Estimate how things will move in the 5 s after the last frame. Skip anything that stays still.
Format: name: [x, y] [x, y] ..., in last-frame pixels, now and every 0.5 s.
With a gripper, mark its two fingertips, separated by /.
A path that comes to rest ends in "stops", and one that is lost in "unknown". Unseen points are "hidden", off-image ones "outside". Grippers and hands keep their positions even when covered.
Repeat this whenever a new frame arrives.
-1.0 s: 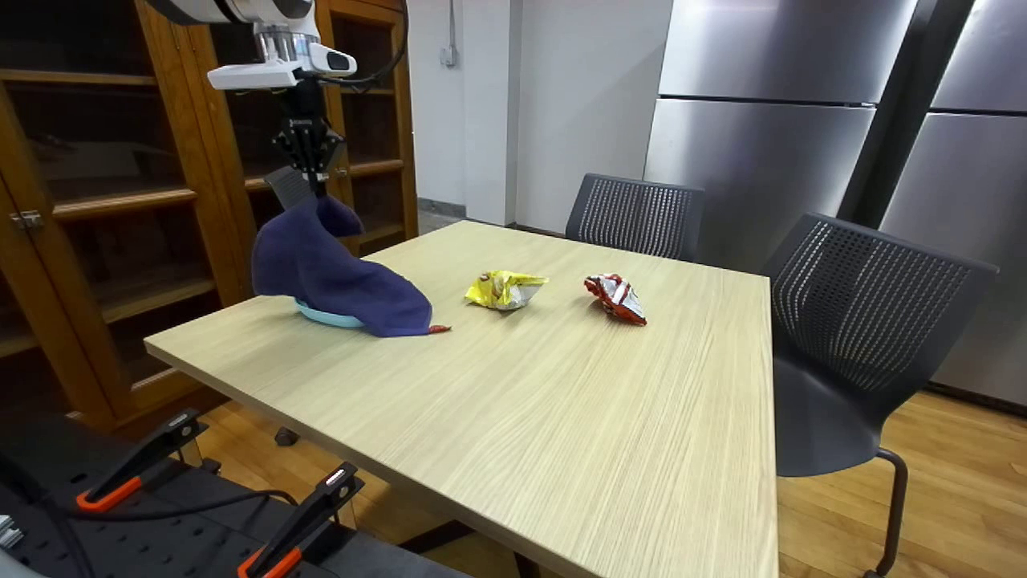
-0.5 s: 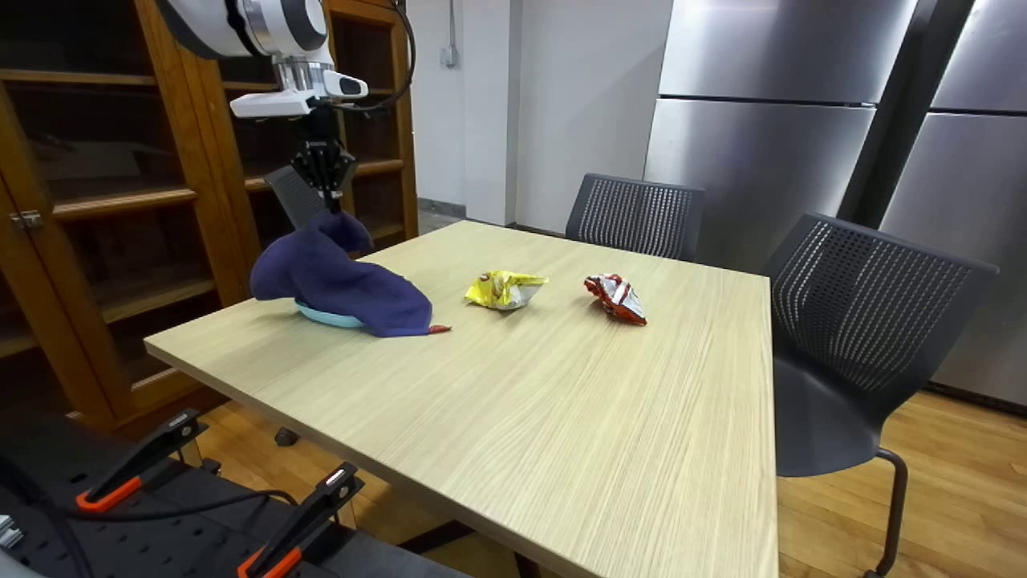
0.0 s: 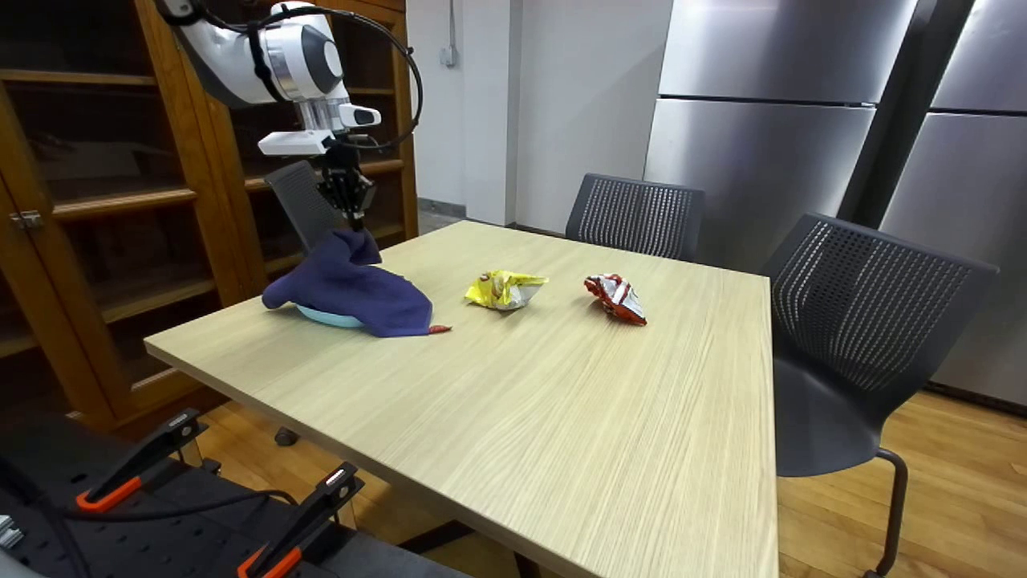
gripper: [357, 231]/[356, 231] [376, 224]/[376, 224] [394, 224]/[379, 223] [396, 216]/[365, 215] [383, 219]/[350, 218] [384, 223]/[351, 222] [384, 223]/[350, 222] [384, 223]/[350, 222] [384, 223]/[350, 222] [386, 225]/[353, 223] [411, 230]/[380, 227]

